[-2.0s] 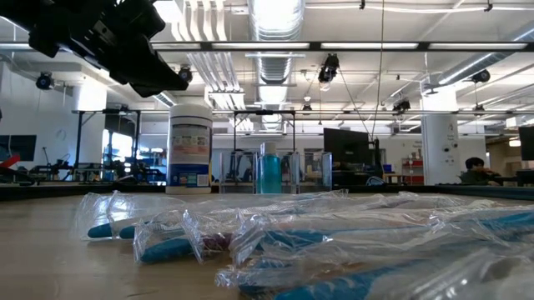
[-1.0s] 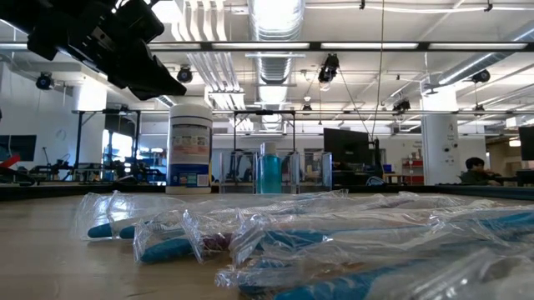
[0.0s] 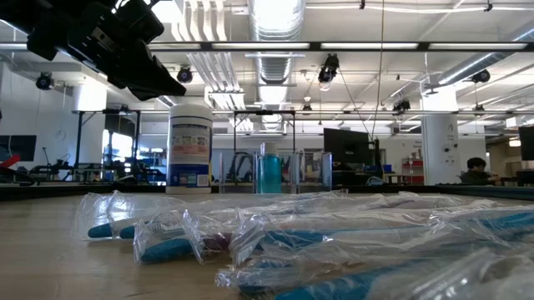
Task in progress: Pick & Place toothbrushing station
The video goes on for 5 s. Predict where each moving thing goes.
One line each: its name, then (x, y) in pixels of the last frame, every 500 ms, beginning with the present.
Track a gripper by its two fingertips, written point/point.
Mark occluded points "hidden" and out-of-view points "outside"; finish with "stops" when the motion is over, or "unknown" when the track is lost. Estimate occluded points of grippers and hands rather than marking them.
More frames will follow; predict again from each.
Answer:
small blue mouthwash bottle: hidden hidden hidden hidden (317, 75) (304, 90) (290, 110) (290, 118) (285, 111) (285, 117) (283, 132)
robot's right gripper: outside outside outside outside/(495, 3) (342, 39)/(340, 43) (305, 77)/(297, 77) (295, 100)/(288, 99) (295, 100)/(291, 100) (287, 92)/(289, 94) (286, 98)/(288, 100) (282, 114)/(284, 115)

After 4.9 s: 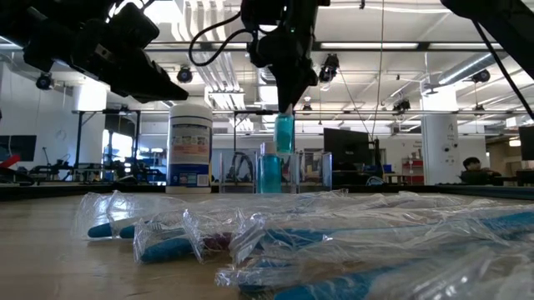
small blue mouthwash bottle: (284, 130) (283, 139) (282, 146) (283, 157) (282, 170) stops
robot's left gripper: (188, 95)/(187, 95) (188, 96)/(187, 95) (188, 96)/(187, 95) (188, 96)/(187, 95) (188, 96)/(187, 95) (183, 57)/(182, 57) (179, 50)/(178, 49) (183, 64)/(182, 63) (181, 68)/(181, 67) (178, 77)/(178, 76) (178, 76)/(177, 76)
robot's right gripper: (283, 112)/(286, 114) (280, 124)/(283, 126) (280, 127)/(282, 128) (284, 134)/(287, 135) (290, 121)/(292, 123) (318, 1)/(316, 7) outside outside outside outside outside

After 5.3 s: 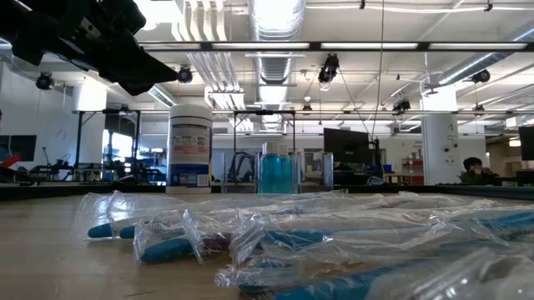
small blue mouthwash bottle: hidden hidden hidden hidden (336, 62) (312, 91) (291, 109) (288, 126) (286, 131) (288, 140) (291, 157)
robot's right gripper: outside outside outside outside (357, 24)/(356, 29) (313, 75)/(316, 79) (289, 85)/(292, 88) (285, 104)/(289, 106) (282, 109)/(286, 111) (286, 122)/(290, 123) (285, 123)/(292, 126)

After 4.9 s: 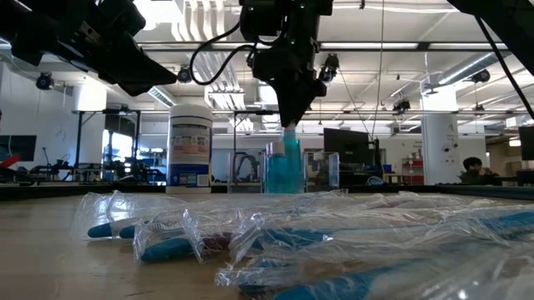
clear plastic organizer: (284, 174) (284, 174) (284, 174) (284, 174) (284, 174) (284, 174) (273, 174) (276, 174) stops
small blue mouthwash bottle: (290, 151) (291, 170) (291, 170) (291, 170) (291, 170) (291, 170) (283, 170) (285, 170) stops
robot's left gripper: (176, 79)/(175, 78) (173, 86)/(172, 86) (166, 92)/(165, 92) (179, 125)/(179, 124) (198, 156)/(198, 156) (216, 166)/(216, 166) (218, 167)/(218, 167) (219, 169)/(219, 169) (222, 166)/(223, 166) (212, 144)/(212, 144) (224, 120)/(225, 117)
robot's right gripper: (286, 125)/(292, 127) (292, 83)/(297, 88) (334, 67)/(334, 70) (370, 122)/(370, 122) (373, 145)/(374, 145) (351, 159)/(351, 159) (328, 185)/(328, 185) (332, 187)/(333, 187) (341, 173)/(341, 173) (378, 111)/(377, 111) (399, 74)/(398, 75)

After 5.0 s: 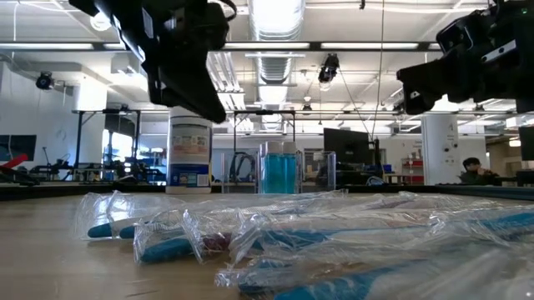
wrapped blue toothbrush: (211, 214) (210, 212) (209, 210) (209, 208) (225, 160) (241, 91) (244, 78) (254, 101) (253, 132) (249, 148) (255, 149)
robot's left gripper: (224, 120)/(225, 117) (242, 176)/(253, 159) (240, 221)/(253, 227) (236, 221)/(239, 225) (252, 157)/(252, 157) (255, 29)/(255, 29) (245, 55)/(245, 55) (255, 90)/(255, 90) (258, 119)/(258, 119) (243, 138)/(244, 137) (242, 120)/(246, 116)
robot's right gripper: (399, 74)/(398, 75) (400, 80)/(399, 80) (400, 88)/(400, 88) stops

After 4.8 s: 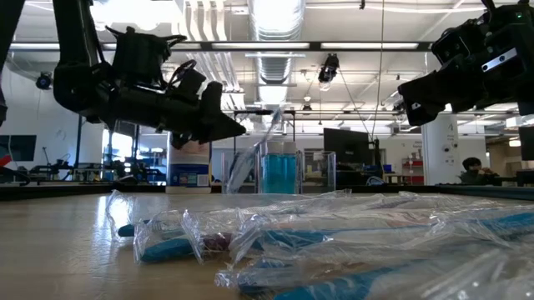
wrapped blue toothbrush: (232, 216) (232, 216) (232, 216) (232, 216) (232, 216) (232, 216) (229, 210) (233, 208) (236, 206) (241, 167) (248, 105)
robot's left gripper: (243, 132)/(245, 129) (244, 49)/(245, 42) outside (228, 57)/(228, 55) (256, 151)/(255, 136) (257, 189)/(255, 185) (219, 221)/(217, 225) (229, 181)/(227, 185) (278, 175)/(277, 178) (279, 218)/(278, 225) (286, 189)/(286, 189)

